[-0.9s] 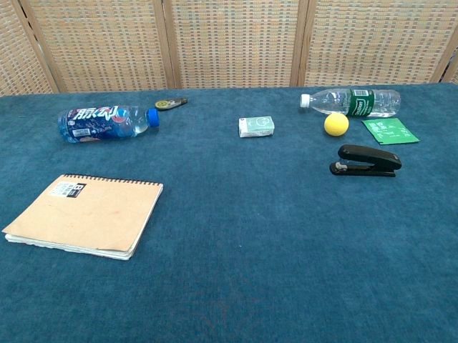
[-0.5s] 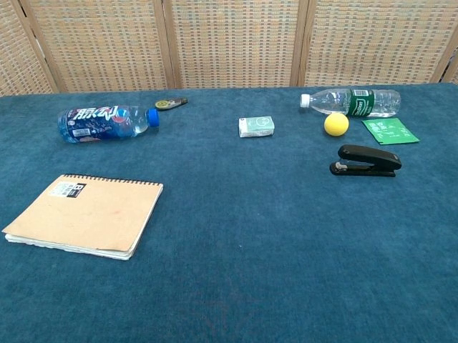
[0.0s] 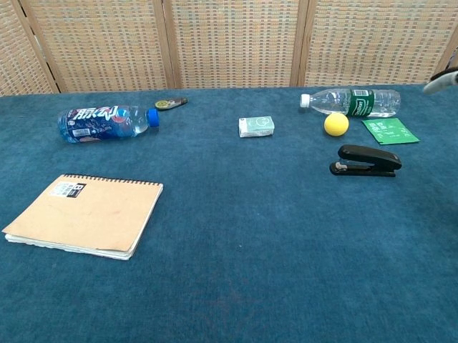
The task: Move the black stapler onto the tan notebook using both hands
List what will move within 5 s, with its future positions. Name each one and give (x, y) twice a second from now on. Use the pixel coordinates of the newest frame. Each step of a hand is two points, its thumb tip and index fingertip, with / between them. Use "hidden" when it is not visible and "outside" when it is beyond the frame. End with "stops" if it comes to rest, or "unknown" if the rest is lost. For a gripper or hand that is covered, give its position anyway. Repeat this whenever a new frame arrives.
black stapler: (366, 161) (366, 161) (364, 158) (336, 146) (276, 146) (216, 180) (220, 191) (223, 198) stops
left hand: outside outside outside outside outside outside outside outside outside (67, 160)/(139, 89) (131, 159)/(204, 143)
right hand: (457, 149)/(424, 91) (393, 169)/(361, 119) (370, 166)/(356, 133) (336, 155)/(326, 125) (276, 155)/(262, 126) (218, 187)/(204, 157) (236, 185)/(211, 139) (310, 173)/(274, 111) (404, 158)/(364, 85) outside outside

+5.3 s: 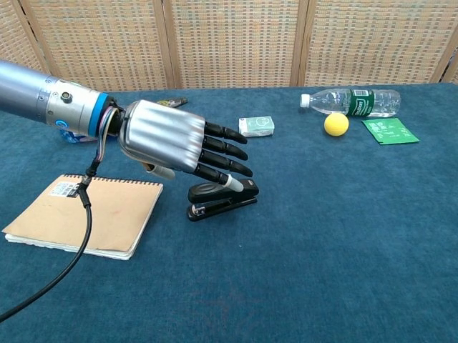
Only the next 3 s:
black stapler: (223, 198) (223, 198) (198, 184) (188, 146) (74, 154) (74, 188) (82, 207)
left hand: (174, 177)/(243, 189) (188, 187)/(238, 204) (181, 184)/(204, 192) (170, 148)/(192, 152) (52, 167)/(77, 161) (52, 199)/(77, 193) (52, 202)/(109, 179)

